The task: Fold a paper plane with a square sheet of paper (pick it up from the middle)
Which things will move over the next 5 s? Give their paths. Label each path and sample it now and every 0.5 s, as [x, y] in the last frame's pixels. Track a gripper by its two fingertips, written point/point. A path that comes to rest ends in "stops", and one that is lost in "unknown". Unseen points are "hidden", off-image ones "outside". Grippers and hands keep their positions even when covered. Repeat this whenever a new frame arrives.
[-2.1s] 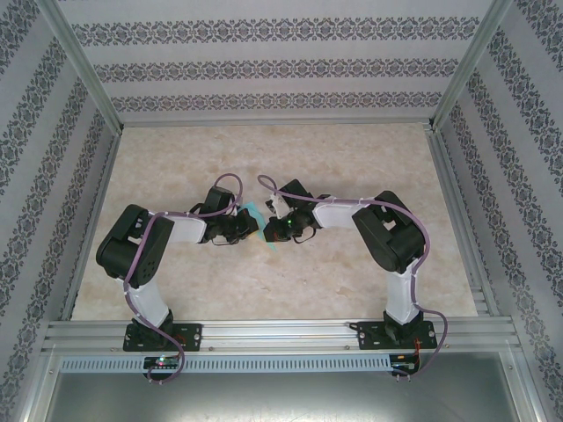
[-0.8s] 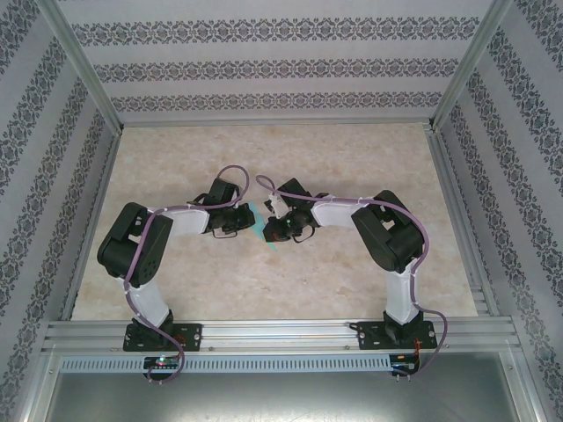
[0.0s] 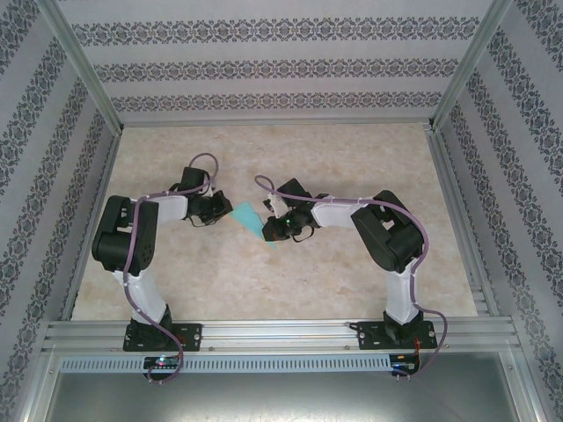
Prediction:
robot's left gripper: [229, 211]/[231, 210] [211, 200]/[213, 199] [246, 214]/[246, 214] [246, 219]/[247, 218] [247, 218]/[247, 218] [247, 218]/[248, 218] [247, 218]/[248, 218] [247, 218]/[248, 218] [248, 218]/[248, 218] [250, 218]/[250, 218] [258, 224]/[260, 223]
robot's right gripper: [266, 239]/[266, 239] [266, 239]/[266, 239] [266, 239]/[266, 239] [266, 240]/[266, 240] [256, 229]/[257, 229] [252, 227]/[252, 227] [264, 240]/[264, 240] [279, 253]/[279, 253] [265, 234]/[265, 234] stops

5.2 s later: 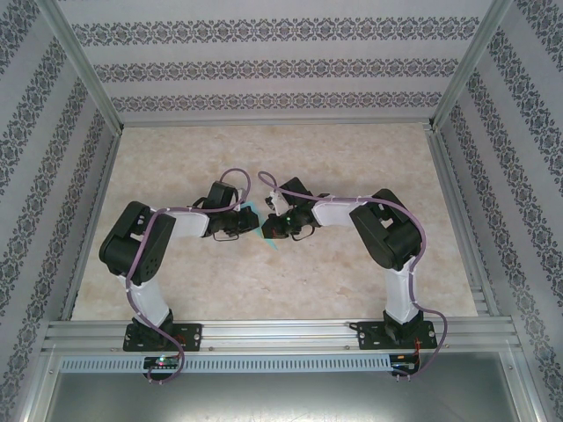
turquoise folded paper: [252, 220] [252, 220] [252, 220] [252, 220] [253, 221] [253, 221] [253, 221] [263, 213] [273, 212] [281, 224] [281, 228]
robot's left gripper: [257, 224]/[258, 224] [234, 212]/[237, 210] [212, 202]/[220, 197] [216, 214]/[239, 205] [243, 218]/[269, 215] [243, 220]/[261, 218] [245, 224]/[255, 222] [251, 220]/[252, 219] [264, 200]/[264, 200] [272, 220]/[273, 219] [269, 225]/[270, 225]
robot's right gripper: [264, 237]/[264, 237] [265, 236]/[265, 236] [262, 237]/[266, 237] [277, 204]/[296, 204] [305, 206]/[328, 213] [304, 211]/[324, 219] [303, 210]/[323, 218] [303, 210]/[323, 218] [307, 206]/[327, 213] [296, 208]/[310, 211] [282, 227]/[292, 228]

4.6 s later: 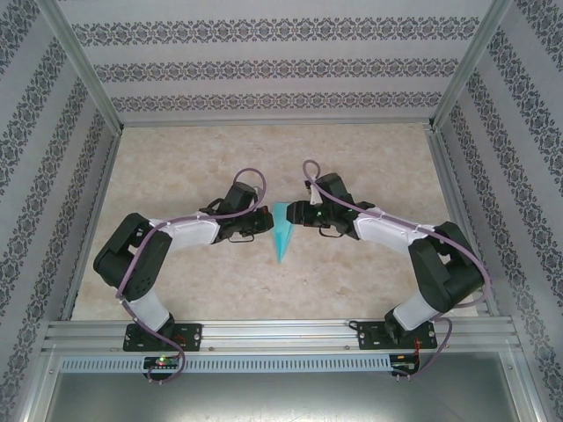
turquoise folded paper: [282, 227] [281, 228] [280, 228] [280, 228] [279, 228] [279, 228] [280, 228] [284, 226] [298, 219] [295, 208] [292, 196]
robot's left gripper: [272, 222]/[272, 222] [269, 225]/[270, 224] [269, 224]/[270, 224] [269, 224]/[270, 224] [268, 224]/[269, 224] [270, 224]/[270, 224] [270, 224]/[270, 224] [263, 224]/[273, 220] [225, 222]/[250, 209] [222, 226]/[247, 213] [222, 227]/[247, 215]
robot's right gripper: [289, 214]/[300, 215] [281, 228]/[290, 229] [276, 235]/[289, 237] [274, 235]/[289, 236] [273, 235]/[288, 235] [275, 236]/[285, 237] [276, 235]/[285, 235] [285, 234]/[285, 234] [301, 225]/[304, 225] [302, 231]/[306, 231] [300, 223]/[302, 223]

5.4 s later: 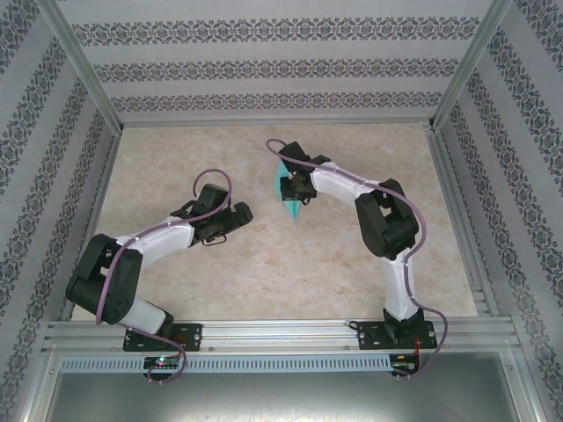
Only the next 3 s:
robot's left gripper: [221, 229]/[246, 216] [220, 230]/[246, 217] [220, 229]/[246, 216] [197, 208]/[225, 195] [141, 214]/[171, 201] [149, 208]/[180, 203] [166, 204]/[196, 203]
robot's right gripper: [292, 195]/[294, 195] [295, 196]/[299, 196] [293, 194]/[300, 194] [296, 170]/[316, 172] [375, 174]/[408, 183] [379, 193]/[410, 198] [364, 193]/[394, 193]

